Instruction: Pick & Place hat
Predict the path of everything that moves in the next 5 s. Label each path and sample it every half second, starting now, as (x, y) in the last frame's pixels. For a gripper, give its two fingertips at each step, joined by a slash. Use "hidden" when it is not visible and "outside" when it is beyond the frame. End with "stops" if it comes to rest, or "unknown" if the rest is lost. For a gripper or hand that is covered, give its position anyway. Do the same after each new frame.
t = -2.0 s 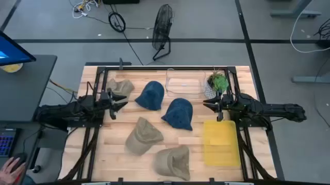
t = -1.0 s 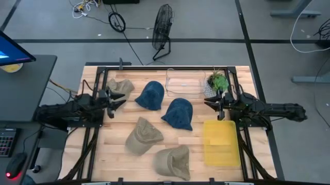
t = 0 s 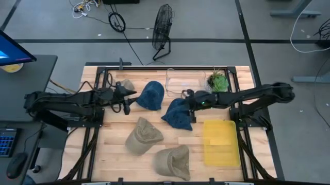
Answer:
dark blue cap: (178, 114) (178, 115) (177, 116) (179, 106) (182, 93) (184, 82) stops
robot's right gripper: (178, 112)/(178, 105) (177, 114)/(178, 108) (177, 113)/(177, 112) (181, 80)/(182, 80) (189, 71)/(190, 71) (188, 77)/(188, 77) (186, 78)/(189, 77) (189, 78)/(192, 76) (189, 75)/(193, 73) (185, 78)/(189, 76) (186, 78)/(187, 78)

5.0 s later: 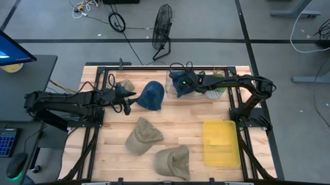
dark blue cap: (151, 96) (151, 96) (151, 96) (151, 96) (151, 96) (151, 96) (151, 96) (151, 97) (150, 96) (159, 82) (179, 74)
robot's right gripper: (186, 78)/(187, 78) (189, 81)/(189, 81) (190, 83)/(191, 83) (189, 81)/(192, 81) (186, 78)/(190, 76) (165, 87)/(167, 83) (151, 95)/(153, 90) (150, 94)/(152, 90) (152, 93)/(152, 93) (157, 77)/(158, 77) (191, 71)/(192, 70)

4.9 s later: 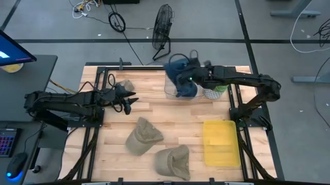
dark blue cap: (178, 73) (184, 80) (185, 82) stops
robot's left gripper: (136, 94)/(139, 98) (136, 94)/(139, 98) (136, 94)/(139, 98) (136, 94)/(138, 98) (136, 94)/(138, 98) (137, 95)/(139, 100) (131, 85)/(134, 89) (127, 85)/(131, 88) (122, 88)/(126, 91) (119, 90)/(124, 93) (124, 92)/(124, 92)
robot's right gripper: (188, 68)/(188, 68) (192, 79)/(192, 79) (192, 86)/(192, 86) (192, 88)/(193, 87) (185, 84)/(188, 82) (176, 93)/(178, 88) (172, 94)/(174, 89) stops

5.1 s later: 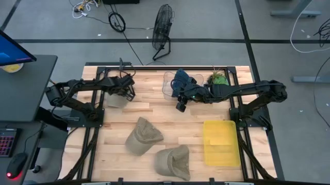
khaki cap: (119, 94) (134, 97) (133, 99) (135, 100) (145, 102) (150, 106) (152, 108) (165, 113) (187, 122) (214, 133) (222, 139)
robot's left gripper: (125, 92)/(125, 92) (136, 92)/(136, 92) (136, 95)/(137, 98) (135, 96)/(138, 101) (147, 105)/(147, 105) (156, 111)/(156, 111) (155, 116)/(155, 116) (152, 104)/(153, 108) (144, 97)/(146, 100) stops
robot's right gripper: (174, 95)/(176, 90) (175, 95)/(177, 91) (175, 99)/(177, 95) (174, 104)/(175, 100) (160, 110)/(160, 103) (155, 115)/(155, 106) (158, 114)/(158, 111) (165, 111)/(165, 110) (185, 112)/(185, 111) (220, 138)/(220, 137) (234, 141)/(233, 141)

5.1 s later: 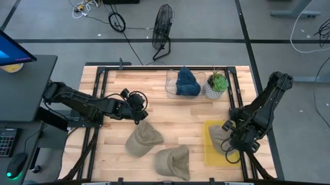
khaki cap: (224, 140) (217, 142) (211, 140) stops
yellow plastic tray: (222, 143) (219, 142) (213, 141) (212, 141) (210, 141) (209, 141) (210, 140) stops
robot's left gripper: (142, 97)/(144, 100) (142, 97)/(145, 100) (142, 97)/(145, 100) (144, 97)/(147, 100) (145, 99)/(147, 102) (145, 99)/(147, 102) (145, 99)/(147, 102) (145, 99)/(147, 102) (147, 107)/(149, 110) (151, 108)/(153, 111) (151, 108)/(153, 111)
robot's right gripper: (233, 142)/(233, 141) (226, 145)/(225, 144) (221, 142)/(218, 138) (218, 146)/(216, 143) (212, 141)/(209, 134) (223, 138)/(223, 135) (213, 136)/(213, 135) (216, 134)/(215, 133) (206, 137)/(205, 131) (186, 153)/(185, 146) (175, 161)/(172, 155)

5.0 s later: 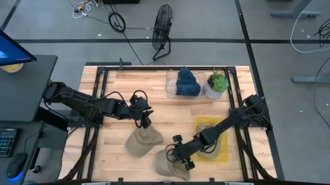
khaki cap: (173, 162) (172, 160) (188, 158) (209, 151) (211, 145) (210, 147) (210, 149) (208, 151) stops
yellow plastic tray: (211, 139) (211, 139) (211, 139) (211, 139) (212, 139) (212, 141) (212, 142) (209, 145) stops
robot's left gripper: (151, 108)/(153, 111) (151, 108)/(153, 111) (151, 108)/(153, 111) (151, 108)/(153, 111) (151, 108)/(153, 111) (151, 106)/(153, 109) (151, 106)/(153, 109) (151, 106)/(153, 109) (151, 106)/(153, 109) (151, 106)/(153, 109) (151, 121)/(151, 125)
robot's right gripper: (175, 161)/(172, 155) (171, 154)/(171, 154) (183, 160)/(183, 159) (215, 147)/(215, 147) (213, 140)/(213, 140) (211, 146)/(211, 146) (208, 148)/(207, 147) (206, 149)/(204, 148) (203, 151)/(200, 148) (206, 154)/(203, 151) (200, 160)/(196, 157)

